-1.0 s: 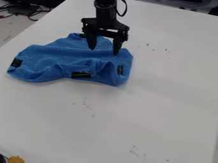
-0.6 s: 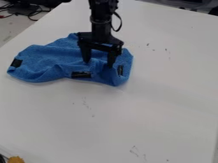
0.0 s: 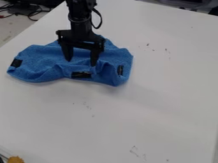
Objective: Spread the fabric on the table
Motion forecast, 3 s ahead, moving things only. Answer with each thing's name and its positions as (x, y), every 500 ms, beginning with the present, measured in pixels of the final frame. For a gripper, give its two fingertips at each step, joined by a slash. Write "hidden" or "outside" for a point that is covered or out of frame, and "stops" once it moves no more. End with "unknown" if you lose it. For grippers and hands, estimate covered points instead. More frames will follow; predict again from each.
blue towel: (74, 61) (74, 61) (74, 61) (74, 63) (74, 66) (74, 69) (74, 71)
black robot gripper: (69, 61)/(93, 66) (77, 65)/(100, 68) (81, 73)/(97, 74) (84, 81)/(93, 82) (83, 89)/(90, 89) (82, 96)/(88, 96) (81, 101)/(87, 101)

